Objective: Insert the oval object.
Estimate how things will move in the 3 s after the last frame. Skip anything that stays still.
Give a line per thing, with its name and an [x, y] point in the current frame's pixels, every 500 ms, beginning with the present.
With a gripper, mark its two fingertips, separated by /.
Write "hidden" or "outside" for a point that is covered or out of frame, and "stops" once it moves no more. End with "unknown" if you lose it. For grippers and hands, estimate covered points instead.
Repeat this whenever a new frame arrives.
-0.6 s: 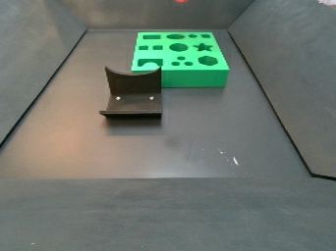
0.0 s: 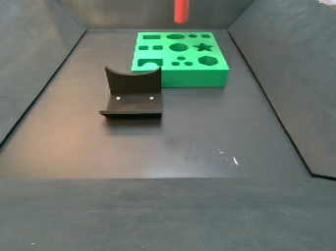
red oval peg: [182, 10] [184, 14] [185, 17] [184, 17] [179, 17] [173, 18] [174, 21]
robot gripper: outside outside outside outside outside [170, 2]/[172, 0] [174, 10]/[175, 7]

